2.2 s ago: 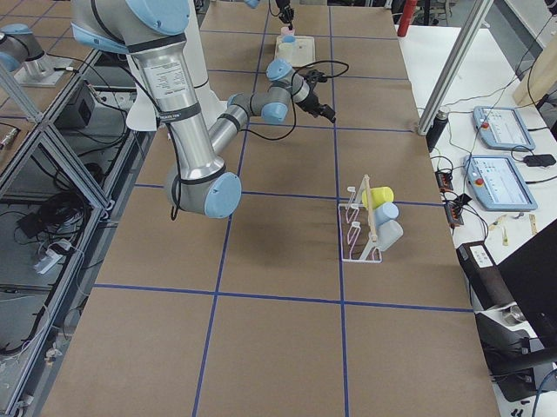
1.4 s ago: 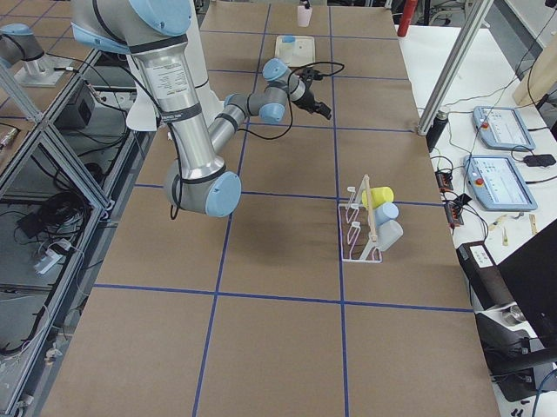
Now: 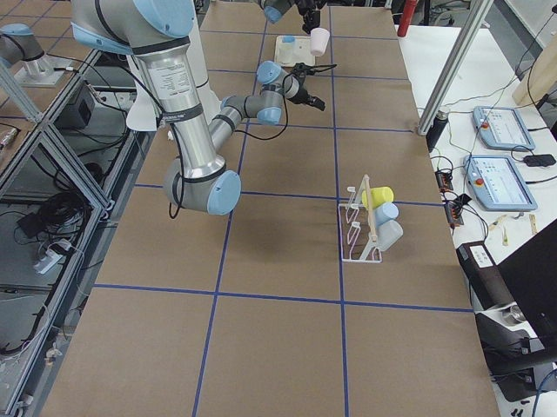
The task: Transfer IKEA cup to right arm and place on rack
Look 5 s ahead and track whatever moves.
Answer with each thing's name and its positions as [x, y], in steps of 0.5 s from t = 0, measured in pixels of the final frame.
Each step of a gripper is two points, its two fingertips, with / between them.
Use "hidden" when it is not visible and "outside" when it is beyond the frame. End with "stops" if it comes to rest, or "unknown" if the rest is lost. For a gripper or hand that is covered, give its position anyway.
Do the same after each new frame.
pink cup: [319, 42] [311, 51] [304, 57] [297, 63] [293, 68] [293, 69] stops
robot's left gripper: [317, 40]/[318, 39] [310, 52]/[310, 52] [303, 56]/[303, 56] [299, 61]/[299, 61] [294, 66]/[294, 66] [293, 69]/[293, 69] stops
robot's right gripper: [307, 103]/[323, 108] [295, 96]/[311, 100] [284, 89]/[301, 93] [283, 86]/[300, 91] [283, 83]/[300, 88] [283, 81]/[300, 87] stops

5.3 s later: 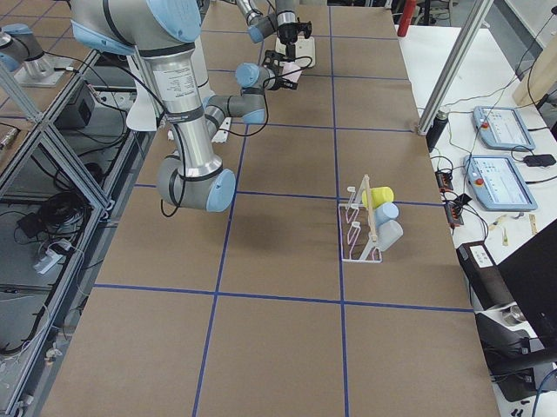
pink cup: [292, 73] [292, 73] [302, 84] [316, 99] [334, 125] [353, 151] [362, 172] [360, 186] [358, 197] [354, 203] [352, 205]
robot's left gripper: [294, 73]/[294, 73] [293, 73]/[293, 69] [297, 69]/[297, 64] [302, 64]/[299, 63] stops
robot's right gripper: [282, 81]/[296, 85] [283, 81]/[296, 85] [287, 83]/[299, 87] [309, 107]/[321, 109] [339, 139]/[353, 135] [355, 155]/[372, 145] [357, 183]/[375, 171] [355, 196]/[373, 185] [351, 204]/[369, 193] [347, 209]/[365, 199] [347, 211]/[364, 201]

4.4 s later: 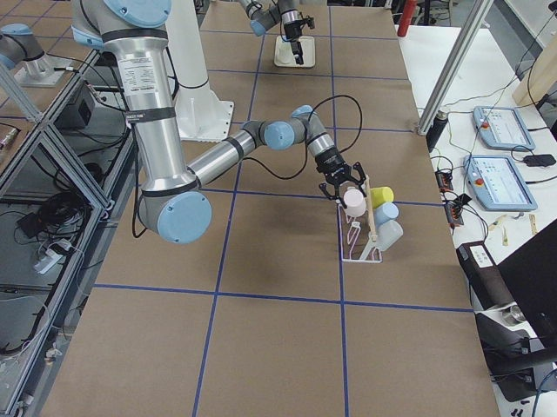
pink cup: [354, 202] [352, 205] [351, 208] [349, 213] stops
robot's left gripper: [303, 65]/[299, 64] [302, 65]/[299, 64] [303, 65]/[299, 64] [303, 65]/[299, 64] [302, 63]/[299, 62] [305, 45]/[300, 48] [301, 29]/[295, 35] [300, 24]/[295, 31] [300, 30]/[294, 37] [297, 35]/[291, 42] [296, 41]/[294, 42]
robot's right gripper: [347, 208]/[365, 198] [347, 211]/[364, 201] [344, 213]/[362, 203] [343, 207]/[364, 194] [345, 176]/[366, 162] [328, 151]/[348, 142] [316, 127]/[332, 127] [307, 102]/[322, 107] [304, 93]/[318, 100] stops

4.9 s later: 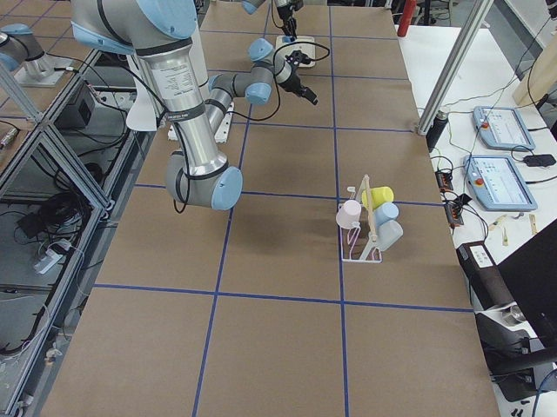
light blue cup: [288, 43] [288, 43] [299, 32] [308, 26] [304, 35] [301, 44] [297, 54] [291, 69] [290, 75] [291, 80] [290, 82]
robot's left gripper: [296, 40]/[294, 42] [297, 41]/[296, 41] [308, 23]/[308, 24] [315, 15]/[315, 15] [313, 18]/[313, 18] [305, 39]/[305, 39] [300, 58]/[300, 58] [294, 71]/[294, 71] [293, 80]/[293, 79] [295, 84]/[295, 84] [293, 85]/[293, 84]
robot's right gripper: [302, 97]/[316, 103] [301, 99]/[315, 105] [301, 99]/[315, 106] [302, 99]/[316, 106] [298, 98]/[313, 105] [284, 94]/[300, 99] [278, 93]/[295, 98] [277, 91]/[294, 95] stops

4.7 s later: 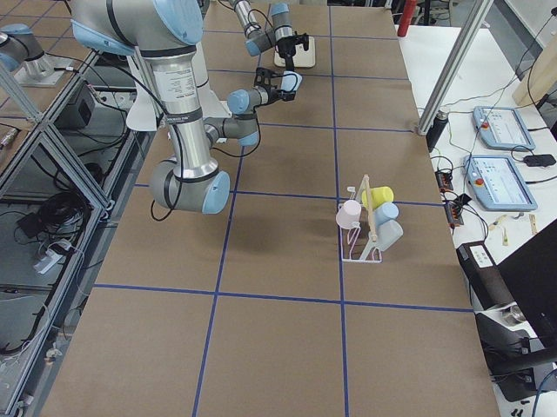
light blue cup: [291, 82] [290, 82] [289, 82] [288, 82] [288, 82] [287, 82] [293, 86] [299, 91] [312, 102] [342, 132] [348, 143]
robot's left gripper: [294, 84]/[294, 84] [293, 85]/[293, 84] [292, 84]/[292, 84] [292, 84]/[292, 84] [292, 84]/[292, 84] [292, 84]/[292, 83] [294, 83]/[294, 78] [300, 71]/[298, 65] [298, 61]/[295, 56] stops
robot's right gripper: [278, 88]/[294, 92] [278, 87]/[295, 92] [278, 87]/[295, 92] [278, 88]/[295, 92] [280, 88]/[294, 92] [281, 88]/[293, 92] [282, 89]/[294, 93] [288, 91]/[300, 95] [308, 113]/[319, 115] [334, 141]/[346, 139] [342, 151]/[356, 142]

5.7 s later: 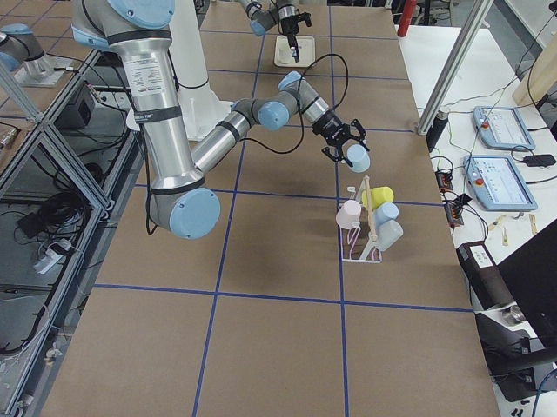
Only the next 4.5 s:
light blue cup: [358, 158] [357, 169] [356, 180] [354, 184] [352, 185] [350, 186] [350, 187] [349, 188] [349, 190] [350, 194]
robot's right gripper: [353, 170]/[368, 156] [352, 185]/[367, 173] [352, 189]/[367, 177] [350, 191]/[365, 179] [347, 191]/[362, 179] [346, 193]/[361, 181] stops

